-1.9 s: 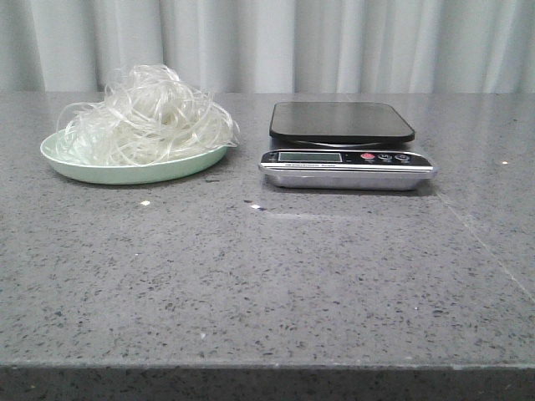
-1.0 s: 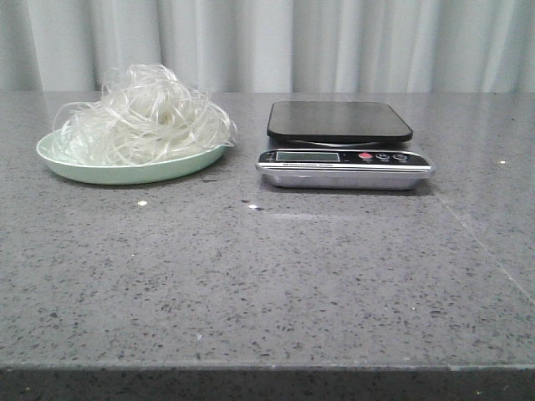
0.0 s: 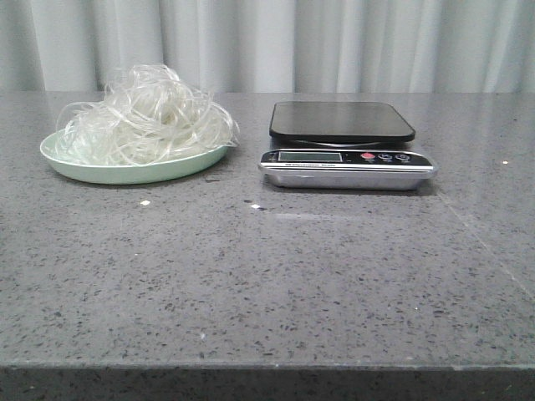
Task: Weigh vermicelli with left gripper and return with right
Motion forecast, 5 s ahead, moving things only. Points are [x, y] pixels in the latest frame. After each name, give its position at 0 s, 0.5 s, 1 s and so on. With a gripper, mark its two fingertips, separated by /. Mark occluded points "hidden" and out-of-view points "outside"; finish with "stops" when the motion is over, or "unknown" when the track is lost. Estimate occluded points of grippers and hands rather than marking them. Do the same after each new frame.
white vermicelli bundle: [150, 122] [150, 122] [150, 122] [149, 125] [155, 123] [205, 34] [311, 38] [335, 84] [335, 90] stops
left gripper: outside outside [105, 46]/[177, 49] [115, 100]/[185, 110] [134, 115]/[169, 122] outside [308, 25]/[334, 20] [292, 61]/[345, 62] outside outside outside

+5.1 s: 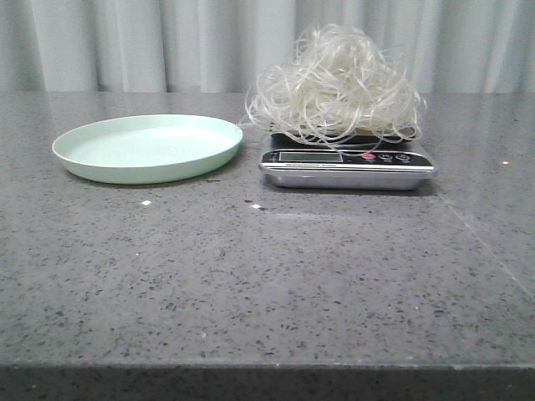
white vermicelli bundle: [335, 90] [335, 90] [335, 90] [335, 90] [335, 90] [336, 91] [337, 94] [332, 86] [289, 47] [217, 88] [157, 122]
right gripper: outside outside outside outside outside outside [310, 57]/[363, 52] [329, 75]/[368, 74] outside outside [135, 84]/[191, 87]

